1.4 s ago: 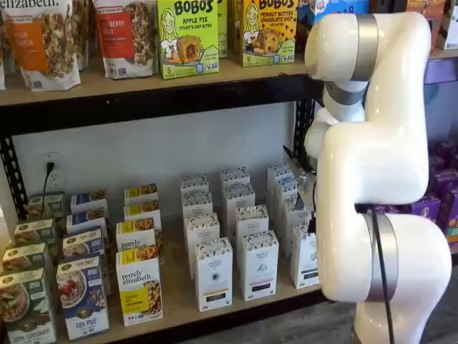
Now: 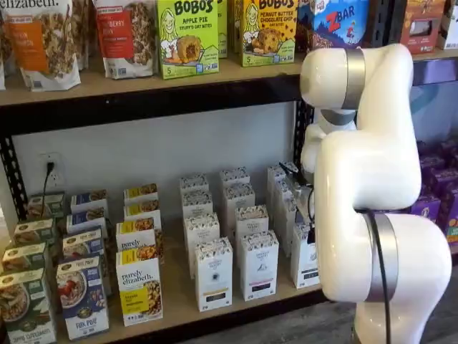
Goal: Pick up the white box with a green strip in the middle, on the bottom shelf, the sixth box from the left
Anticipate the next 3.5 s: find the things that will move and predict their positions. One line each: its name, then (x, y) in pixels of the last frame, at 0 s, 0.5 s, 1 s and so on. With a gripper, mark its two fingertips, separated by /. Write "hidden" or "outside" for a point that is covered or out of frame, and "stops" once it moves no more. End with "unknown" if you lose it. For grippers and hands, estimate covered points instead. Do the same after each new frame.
robot gripper: (309, 243)/(339, 236) (311, 247)/(339, 240) (311, 250)/(338, 244) (310, 251)/(337, 245) (309, 251)/(334, 246) (307, 250)/(330, 246) stops

